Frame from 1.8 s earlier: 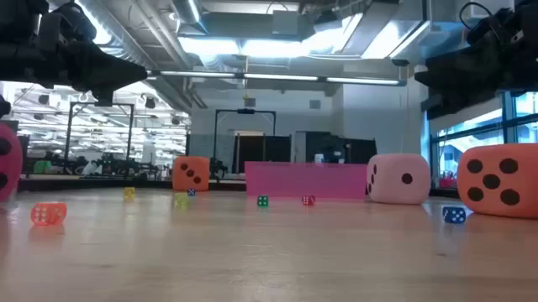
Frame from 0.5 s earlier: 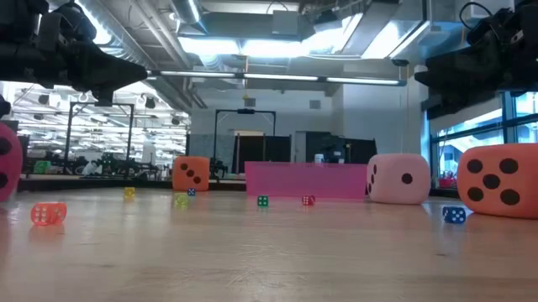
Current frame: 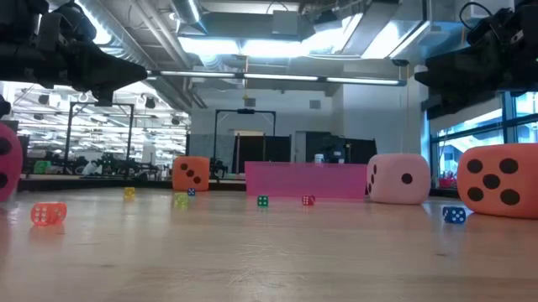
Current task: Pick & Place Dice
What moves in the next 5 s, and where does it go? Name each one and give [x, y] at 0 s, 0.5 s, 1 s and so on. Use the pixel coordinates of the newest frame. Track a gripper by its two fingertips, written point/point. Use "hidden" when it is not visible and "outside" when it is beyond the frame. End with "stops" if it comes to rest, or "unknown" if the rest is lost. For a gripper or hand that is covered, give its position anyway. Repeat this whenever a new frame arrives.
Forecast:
robot's left gripper: [146, 84]/[144, 81] [146, 84]/[144, 81] [146, 84]/[144, 81] [146, 84]/[144, 81] [146, 84]/[144, 81] [146, 84]/[144, 81] [146, 78]/[145, 74] [148, 77]/[147, 73] [150, 60]/[150, 58] [148, 62]/[154, 63] [179, 76]/[188, 81]
robot's right gripper: [425, 64]/[415, 76] [425, 64]/[415, 76] [425, 64]/[415, 76] [425, 64]/[415, 76] [425, 64]/[415, 76] [425, 64]/[415, 77] [425, 64]/[415, 77] [424, 57]/[415, 74] [436, 85]/[448, 92] [444, 85]/[455, 95] [400, 41]/[408, 48]

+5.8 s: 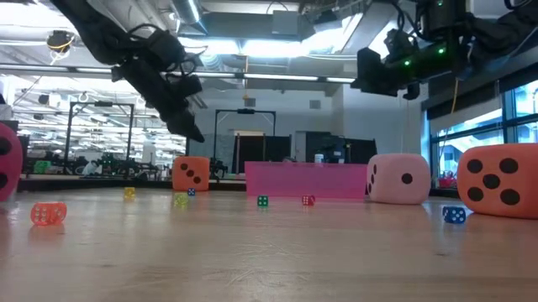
robot's left gripper: [197, 130]/[201, 140] [192, 134]/[196, 146] [180, 131]/[184, 150] [179, 132]/[183, 151] [197, 110]/[206, 126] [195, 119]/[201, 119] [198, 149]/[201, 149] [190, 155]/[193, 156] [195, 150]/[199, 150] [192, 158]/[198, 156] [194, 153]/[199, 152]

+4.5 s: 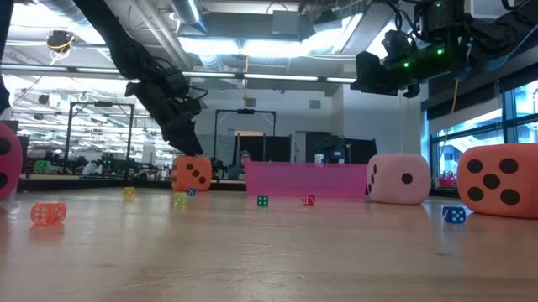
orange foam die: [192, 174] [190, 173] [190, 173] [190, 173] [190, 173] [190, 173] [191, 174] [238, 133] [269, 121] [272, 138] [272, 143]
robot's left gripper: [192, 157]/[198, 155] [194, 155]/[199, 154] [189, 155]/[192, 155] [192, 154]/[193, 153] [188, 158]/[189, 157] [188, 165]/[189, 166] [189, 167]/[191, 167] [235, 127]/[237, 126] [266, 112]/[269, 113] [269, 133]/[274, 135] [266, 136]/[272, 138]
robot's right gripper: [350, 88]/[360, 91] [350, 88]/[360, 91] [350, 88]/[360, 91] [350, 88]/[360, 91] [350, 88]/[360, 91] [350, 88]/[360, 91] [350, 88]/[360, 91] [350, 88]/[360, 91] [342, 78]/[350, 83] [304, 89]/[310, 94] [271, 116]/[272, 116]

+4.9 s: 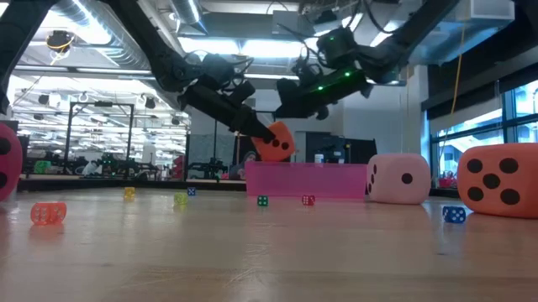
orange foam die: [273, 143] [267, 148] [270, 174] stops
robot's left gripper: [267, 135]/[273, 138] [265, 136]/[271, 138] [267, 133]/[274, 134] [272, 132]/[275, 129] [282, 137]/[283, 138] [274, 145]/[278, 153] [267, 146]/[272, 157] [255, 145]/[260, 158] [251, 145]/[257, 157] [242, 114]/[248, 121] [192, 102]/[191, 90]
robot's right gripper: [273, 116]/[273, 116] [267, 130]/[267, 130] [275, 137]/[275, 137] [294, 123]/[294, 123] [305, 152]/[305, 152] [308, 165]/[309, 165] [307, 168]/[307, 168] [307, 168]/[307, 168] [307, 168]/[307, 168] [304, 156]/[304, 156] [299, 132]/[300, 132]

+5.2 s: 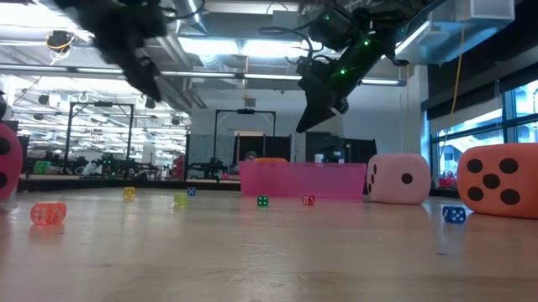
robot's left gripper: [159, 98]/[141, 79] [91, 103]/[31, 73] [25, 109]/outside [8, 111]/outside [4, 102]/outside [5, 117]/outside [4, 128]/outside outside outside outside outside

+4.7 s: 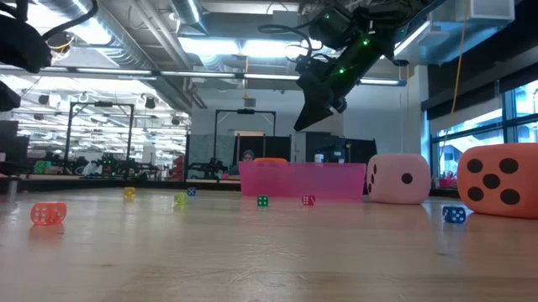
magenta foam die: hidden hidden hidden [200, 100] [257, 115] [266, 143] [262, 152] [259, 167] [257, 174] stops
robot's left gripper: outside outside [115, 87]/[79, 72] [213, 74]/[215, 72] [252, 112]/[260, 113] [260, 137]/[265, 138] [259, 138]/[263, 141] [257, 133]/[261, 135] [251, 121]/[255, 121] [227, 100]/[229, 94] [219, 91]/[219, 84]
robot's right gripper: [296, 129]/[296, 129] [296, 129]/[296, 129] [296, 130]/[296, 129] [307, 117]/[307, 116] [308, 114]/[308, 114] [274, 119]/[274, 119] [261, 120]/[261, 120] [270, 139]/[270, 139] [281, 136]/[281, 135] [305, 100]/[305, 100] [300, 84]/[301, 84]

